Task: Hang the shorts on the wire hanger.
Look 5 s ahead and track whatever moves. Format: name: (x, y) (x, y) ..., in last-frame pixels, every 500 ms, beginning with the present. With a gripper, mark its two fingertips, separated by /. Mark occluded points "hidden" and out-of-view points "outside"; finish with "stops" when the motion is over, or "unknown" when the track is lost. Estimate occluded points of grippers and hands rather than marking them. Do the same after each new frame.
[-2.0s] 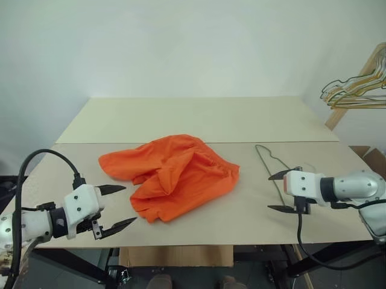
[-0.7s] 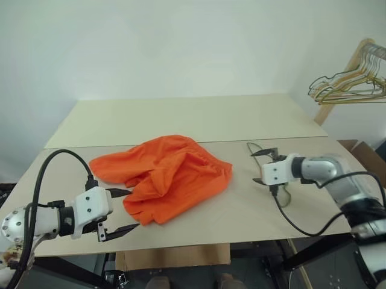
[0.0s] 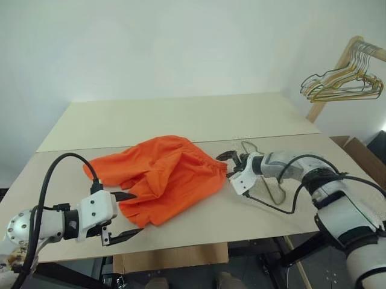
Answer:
orange shorts: (159, 177) (161, 178) (164, 179) (165, 181) (163, 181) (162, 183) (162, 183) (168, 121) (171, 68) (165, 153) (167, 182)
green wire hanger: (269, 170) (268, 169) (266, 169) (264, 169) (264, 169) (264, 169) (265, 169) (269, 170) (268, 170) (259, 168) (262, 169)
left gripper: (138, 196)/(144, 228) (133, 204)/(139, 236) (127, 212)/(131, 244) (129, 215)/(132, 246) (139, 214)/(142, 237) (135, 221)/(137, 234) (118, 220)/(119, 226) (114, 110)/(116, 114) (98, 30)/(101, 31) (110, 180)/(109, 185) (113, 228)/(110, 234)
right gripper: (216, 158)/(226, 175) (219, 168)/(226, 180) (225, 176)/(228, 182) (227, 183)/(228, 185) (223, 180)/(225, 183) (222, 185)/(224, 188) (225, 193)/(227, 196) (233, 100)/(235, 102) (248, 29)/(250, 32) (225, 151)/(227, 155) (224, 198)/(226, 202)

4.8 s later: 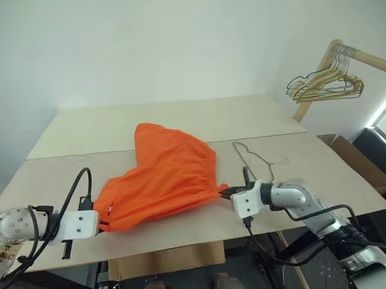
orange shorts: (164, 178) (171, 187) (174, 196) (175, 197) (175, 197) (173, 197) stops
green wire hanger: (259, 169) (265, 170) (266, 170) (266, 170) (267, 169) (263, 169) (261, 169) (250, 123) (213, 110) (197, 107) (191, 110)
left gripper: (109, 223)/(107, 229) (118, 235)/(115, 241) (115, 230)/(111, 251) (108, 183)/(112, 215) (141, 169)/(146, 203) (148, 175)/(153, 210) (151, 175)/(156, 210) (164, 138)/(182, 151) (174, 114)/(187, 117) (178, 102)/(184, 101) (174, 99)/(177, 100)
right gripper: (219, 192)/(221, 196) (231, 208)/(233, 212) (246, 213)/(252, 226) (262, 162)/(254, 180) (255, 157)/(246, 173) (251, 172)/(246, 178) (255, 174)/(253, 177) (244, 137)/(243, 140) (214, 133)/(212, 135) (201, 133)/(200, 136) (207, 133)/(196, 144)

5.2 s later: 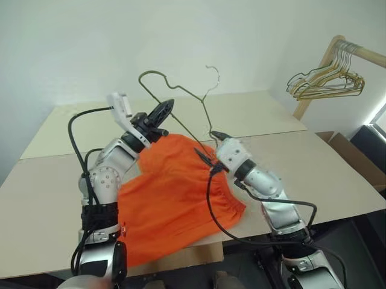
green wire hanger: (187, 111) (175, 99) (183, 103) (191, 105) (189, 107) (205, 114) (230, 130) (251, 161) (271, 193) (263, 188) (253, 183)
left gripper: (171, 99)/(174, 100) (150, 89)/(152, 92) (158, 93)/(160, 96) (165, 95)/(168, 98) (164, 97)/(166, 99) (166, 118)/(170, 123) (169, 153)/(173, 166) (166, 170)/(168, 190) (163, 187)/(163, 214) stops
right gripper: (210, 132)/(194, 148) (237, 160)/(236, 173) (223, 161)/(222, 173) (210, 165)/(209, 174) (208, 171)/(207, 174) (211, 173)/(211, 175) (235, 182)/(235, 184) (261, 206)/(261, 208) (288, 229)/(287, 232) (278, 223)/(277, 226) (268, 216)/(267, 219)

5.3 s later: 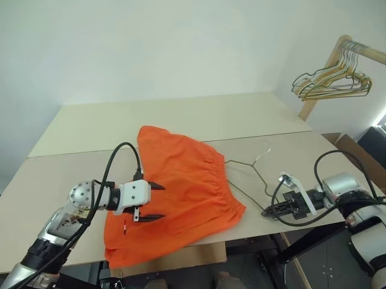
orange shorts: (171, 197) (170, 197) (174, 186) (172, 185) (165, 189) (159, 193) (159, 194) (157, 194) (155, 193) (153, 191) (153, 188)
green wire hanger: (247, 180) (239, 173) (236, 155) (222, 147) (212, 148) (203, 151) (201, 153) (198, 150) (195, 146) (194, 138) (195, 132)
left gripper: (166, 189)/(165, 216) (167, 189)/(167, 216) (168, 189)/(168, 216) (168, 148)/(173, 176) (170, 129)/(169, 155) (172, 122)/(166, 146) (173, 135)/(167, 154) (168, 135)/(166, 147) (163, 134)/(164, 141) (161, 128)/(162, 133) (160, 123)/(162, 127)
right gripper: (262, 212)/(261, 214) (251, 204)/(251, 206) (243, 189)/(243, 191) (237, 182)/(237, 185) (232, 178)/(232, 181) (227, 175)/(227, 178) (226, 176)/(226, 179) (230, 169)/(227, 178) (235, 161)/(228, 177) (237, 169)/(227, 181) (225, 175)/(214, 181)

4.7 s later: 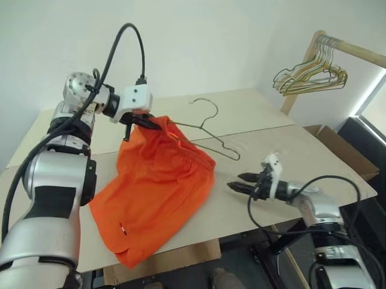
orange shorts: (152, 189) (153, 187) (153, 187) (167, 186) (179, 186) (186, 187) (198, 173) stops
green wire hanger: (194, 134) (195, 131) (195, 129) (192, 131) (189, 136) (188, 143) (194, 129) (194, 132) (198, 129) stops
left gripper: (160, 125)/(162, 129) (160, 122)/(162, 126) (160, 121)/(162, 125) (156, 122)/(158, 126) (152, 125)/(154, 129) (148, 128)/(150, 132) (155, 121)/(157, 125) (156, 127)/(157, 131) (160, 124)/(162, 128) stops
right gripper: (237, 176)/(227, 184) (217, 174)/(206, 179) (206, 176)/(205, 178) (222, 168)/(222, 171) (236, 167)/(235, 170) (242, 166)/(242, 169) (244, 140)/(244, 143) (240, 136)/(238, 139) (244, 127)/(241, 140) (244, 136)/(241, 148) (248, 151)/(245, 159)

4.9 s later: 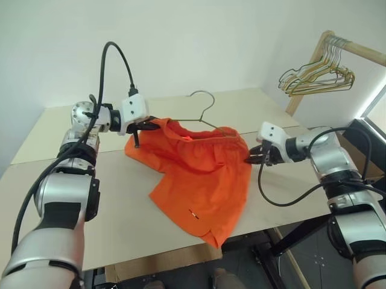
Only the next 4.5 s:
orange shorts: (197, 174) (197, 175) (204, 170) (208, 166) (209, 169) (209, 170) (210, 172) (209, 172) (210, 169) (215, 163)
green wire hanger: (198, 129) (195, 137) (199, 132) (203, 127) (202, 130) (202, 131) (204, 132) (205, 132) (209, 126) (226, 111)
left gripper: (159, 123)/(161, 127) (156, 130)/(158, 134) (162, 128)/(163, 131) (165, 125)/(167, 129) (165, 128)/(167, 132) (165, 130)/(167, 135) (166, 131)/(168, 137) (165, 131)/(169, 139) (158, 123)/(164, 138) (139, 90)/(152, 111)
right gripper: (248, 152)/(244, 161) (251, 146)/(250, 150) (250, 136)/(249, 140) (248, 130)/(247, 137) (245, 126)/(245, 141) (242, 124)/(241, 146) (236, 126)/(233, 148) (236, 138)/(233, 146) (238, 140)/(236, 144) (252, 135)/(250, 137)

